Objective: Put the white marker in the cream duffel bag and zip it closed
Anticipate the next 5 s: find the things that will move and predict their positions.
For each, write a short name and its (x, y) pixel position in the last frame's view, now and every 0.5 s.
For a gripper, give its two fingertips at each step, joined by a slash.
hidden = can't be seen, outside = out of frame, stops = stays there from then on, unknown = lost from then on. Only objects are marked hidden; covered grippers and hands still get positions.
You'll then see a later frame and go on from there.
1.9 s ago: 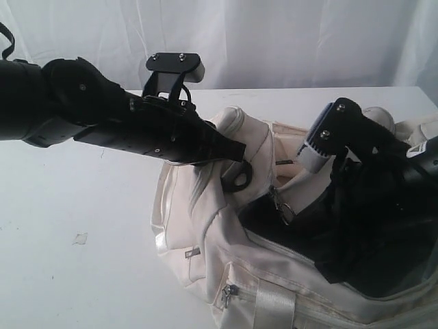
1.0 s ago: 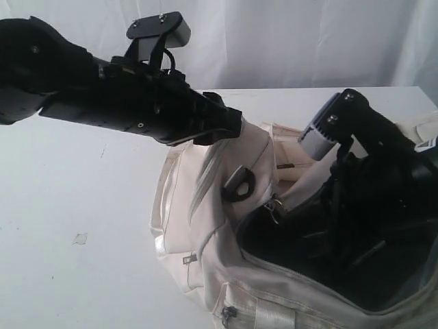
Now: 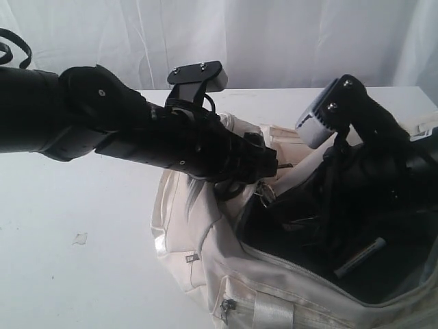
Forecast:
cream duffel bag: (308, 230) (308, 230) (308, 230) (307, 228) (301, 224) (298, 223) (294, 226) stops
robot's left gripper: (196, 97)/(239, 87) (204, 96)/(228, 89) (209, 85)/(212, 84) (211, 50)/(215, 49) (154, 54)/(157, 53) (138, 64)/(141, 63) (145, 80)/(148, 79) (156, 44)/(179, 56) (193, 110)/(202, 140) (217, 130)/(226, 175) (225, 116)/(237, 163)
robot's right gripper: (272, 214)/(273, 213) (263, 223)/(263, 222) (261, 222)/(262, 221) (261, 246)/(262, 245) (274, 248)/(275, 247) (325, 252)/(325, 250) (364, 254)/(365, 253) (354, 252)/(355, 251) (352, 247)/(353, 247) (350, 239)/(350, 238) (347, 235)/(348, 235)

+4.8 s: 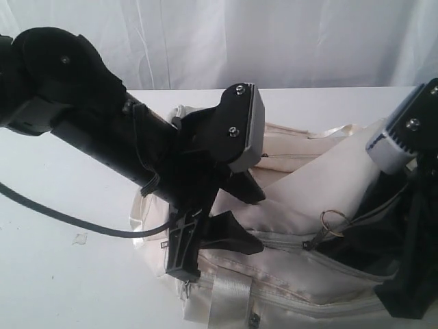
cream duffel bag: (294, 229) (294, 229) (294, 228) (294, 226) (293, 225) (288, 222) (286, 222) (285, 222) (284, 222) (284, 222) (281, 221)
robot's left gripper: (225, 118)/(236, 164) (229, 122)/(241, 168) (234, 140)/(246, 175) (230, 136)/(237, 151) (201, 138)/(208, 152) (156, 116)/(164, 128) (146, 112)/(155, 125) (196, 100)/(218, 136) (234, 107)/(257, 147) (243, 121)/(248, 130) (236, 135)/(240, 142)
robot's right gripper: (349, 238)/(350, 238) (344, 230)/(345, 229) (344, 229)/(344, 228) (363, 242)/(364, 241) (386, 241)/(387, 240) (404, 230)/(405, 229) (398, 219)/(399, 218) (393, 220)/(394, 219) (393, 219)/(394, 219) (391, 214)/(392, 213) (402, 221)/(403, 220)

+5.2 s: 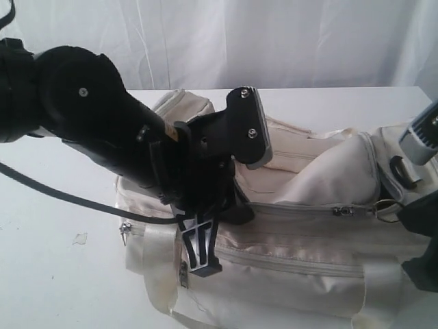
cream duffel bag: (279, 220) (269, 217) (265, 217) (264, 217) (264, 217) (264, 217) (257, 217) stops
robot's left gripper: (225, 125)/(229, 133) (194, 120)/(198, 127) (219, 84)/(244, 122) (250, 95)/(274, 137) (272, 116)/(294, 155) (281, 128)/(284, 132) (270, 131)/(272, 135) (264, 137)/(266, 143) (266, 110)/(292, 152) (288, 122)/(310, 155) (296, 135)/(301, 142)
robot's right gripper: (409, 219)/(409, 219) (410, 214)/(411, 213) (400, 208)/(401, 207) (394, 203)/(395, 202) (390, 202)/(391, 201) (388, 205)/(388, 205) (405, 216)/(406, 215) (418, 200)/(419, 199) (414, 195)/(414, 195) (407, 195)/(408, 195) (413, 193)/(414, 192)

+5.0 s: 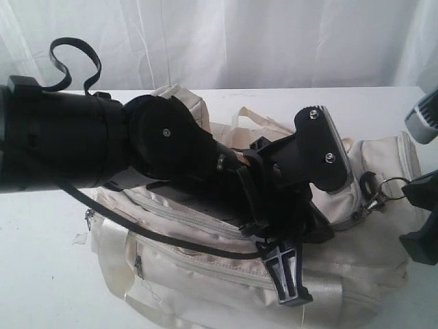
cream duffel bag: (254, 217) (251, 219) (246, 219) (246, 219) (246, 219) (246, 219) (246, 219) (246, 220) stops
robot's left gripper: (296, 135)/(301, 142) (295, 143)/(300, 151) (284, 141)/(288, 149) (278, 94)/(308, 138) (307, 89)/(336, 129) (310, 107)/(335, 142) (320, 122)/(324, 129) (318, 135)/(322, 141) (315, 148)/(320, 155) (308, 136)/(328, 167) (303, 101)/(343, 138)
robot's right gripper: (413, 193)/(414, 192) (419, 187)/(420, 187) (416, 183)/(417, 182) (415, 178)/(416, 178) (414, 179)/(415, 178) (410, 180)/(411, 179) (409, 181)/(410, 180) (405, 173)/(405, 172) (384, 164)/(385, 164) (381, 156)/(382, 156) (381, 156)/(381, 156)

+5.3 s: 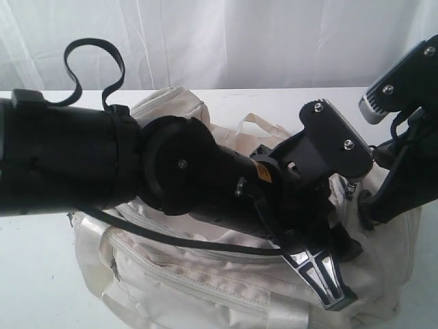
robot's left gripper: (304, 115)/(344, 147) (320, 123)/(327, 129) (320, 128)/(328, 134) (312, 136)/(320, 142) (289, 142)/(296, 149) (284, 112)/(318, 140) (290, 89)/(333, 115) (307, 116)/(315, 121) (309, 123)/(317, 128) (309, 124)/(318, 129) (309, 128)/(318, 133)
robot's right gripper: (380, 156)/(381, 156) (380, 156)/(381, 156) (387, 153)/(388, 152) (389, 149)/(389, 149) (388, 148)/(389, 148) (389, 144)/(389, 143) (385, 139)/(386, 139) (389, 140)/(390, 140) (397, 137)/(398, 136) (408, 127)/(408, 127) (374, 137)/(403, 123)

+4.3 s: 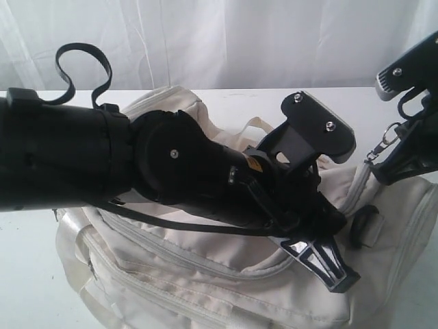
robot's left gripper: (309, 124)/(318, 129) (309, 125)/(318, 130) (309, 127)/(318, 133) (296, 92)/(330, 116) (238, 24)/(278, 49) (122, 21)/(154, 42) (87, 19)/(118, 43) (106, 60)/(132, 79) (120, 76)/(123, 79) (115, 80)/(118, 82) (115, 80)/(118, 83)
robot's right gripper: (408, 130)/(408, 130) (395, 130)/(401, 126) (384, 120)/(425, 106) (413, 160)/outside (396, 206)/outside (389, 200)/(435, 213) (388, 199)/(434, 211) (384, 201)/(430, 213) (375, 217)/(407, 224) (369, 225)/(425, 233) (361, 218)/(409, 224)

